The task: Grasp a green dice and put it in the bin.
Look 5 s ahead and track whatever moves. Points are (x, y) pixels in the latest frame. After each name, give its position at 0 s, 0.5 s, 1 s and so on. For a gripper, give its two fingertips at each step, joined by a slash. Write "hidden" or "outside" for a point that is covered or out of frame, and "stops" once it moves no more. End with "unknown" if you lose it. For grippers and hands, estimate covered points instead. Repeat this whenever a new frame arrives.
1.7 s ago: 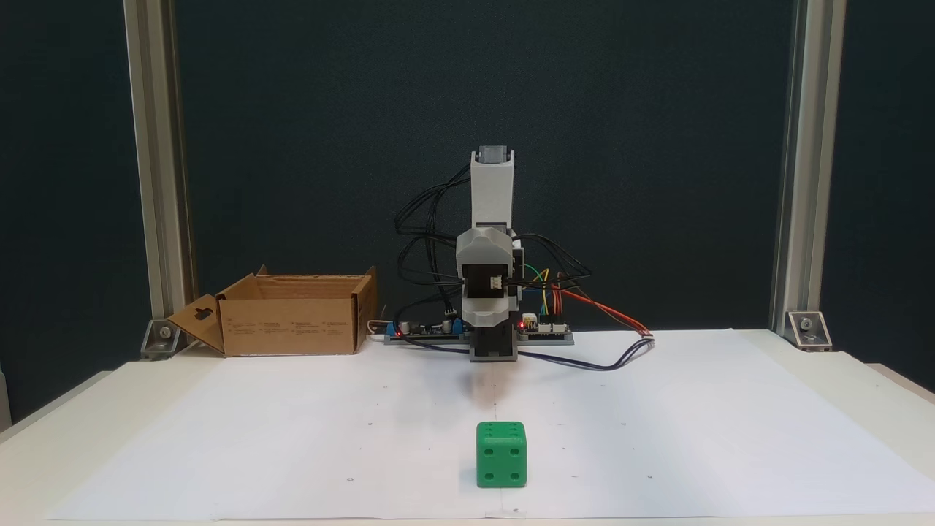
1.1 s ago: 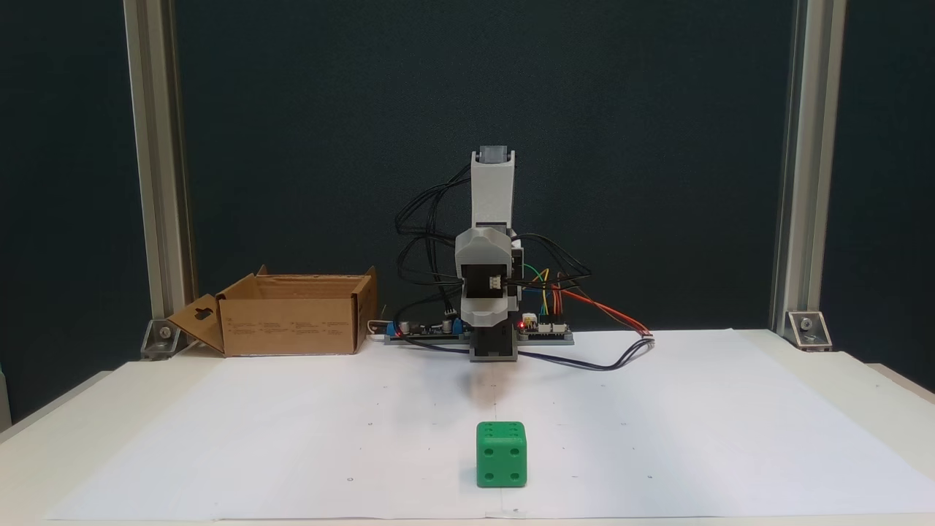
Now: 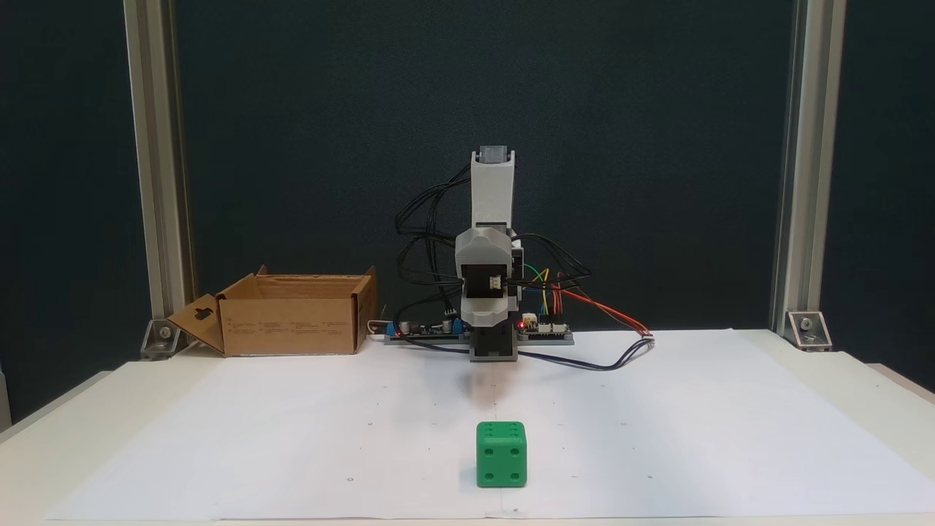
gripper: (485, 245)/(489, 307) (483, 277)/(488, 331) (496, 275)/(498, 307) (499, 302)/(502, 303) (499, 301)/(505, 301) (506, 338)/(511, 328) (518, 387)/(520, 366) (518, 408)/(520, 382) (502, 405)/(508, 380) (500, 422)/(507, 394) (502, 444)/(508, 409)

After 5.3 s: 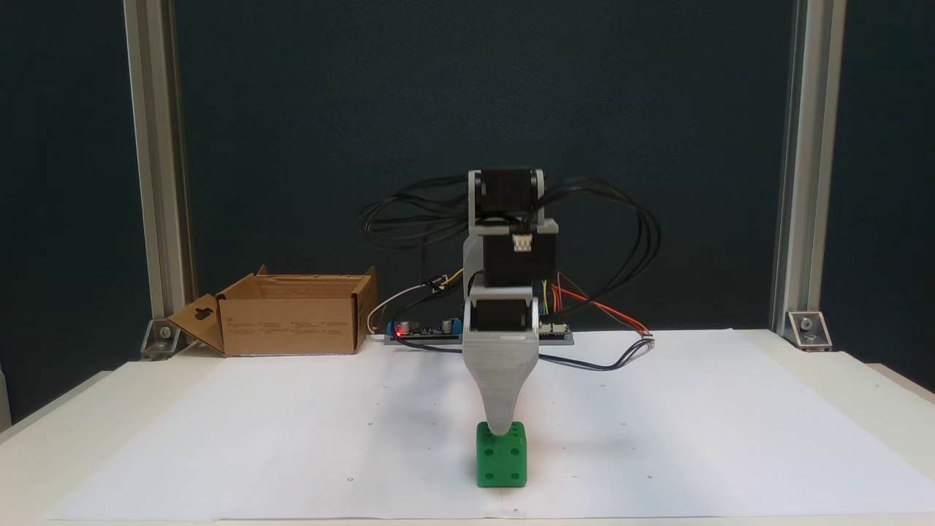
green dice: (501, 454) (501, 454) (501, 454) (501, 454) (501, 454) (501, 454) (501, 454) (500, 450) (498, 440) (495, 320) (411, 307)
gripper: (501, 451)/(508, 413) (501, 467)/(508, 425) (501, 482)/(508, 437) (501, 491)/(508, 448) (500, 509)/(507, 462) (491, 513)/(500, 465) (492, 509)/(501, 463) (497, 491)/(501, 468) (497, 483)/(501, 462) (498, 354)/(502, 351) (390, 332)/(408, 333)

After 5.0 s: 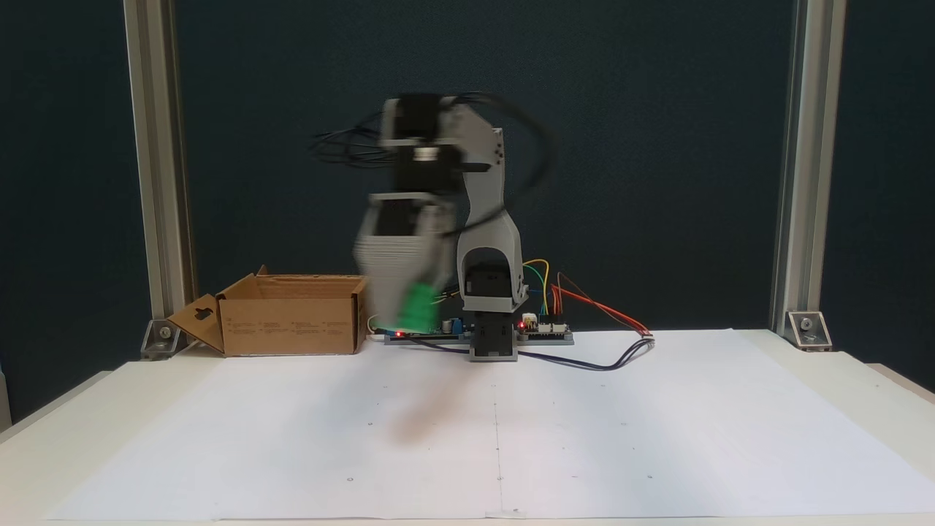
green dice: (411, 307) (297, 259) (304, 253) (298, 295) hidden hidden hidden hidden hidden hidden hidden
gripper: (390, 332)/(408, 333) (262, 265)/(289, 272) (283, 256)/(305, 261) (278, 298)/(301, 302) (258, 258)/(293, 270) (237, 193)/(282, 228) (470, 200)/(480, 243) (496, 183)/(501, 242) (477, 248)/(485, 307) (481, 273)/(487, 331) (481, 205)/(486, 269)

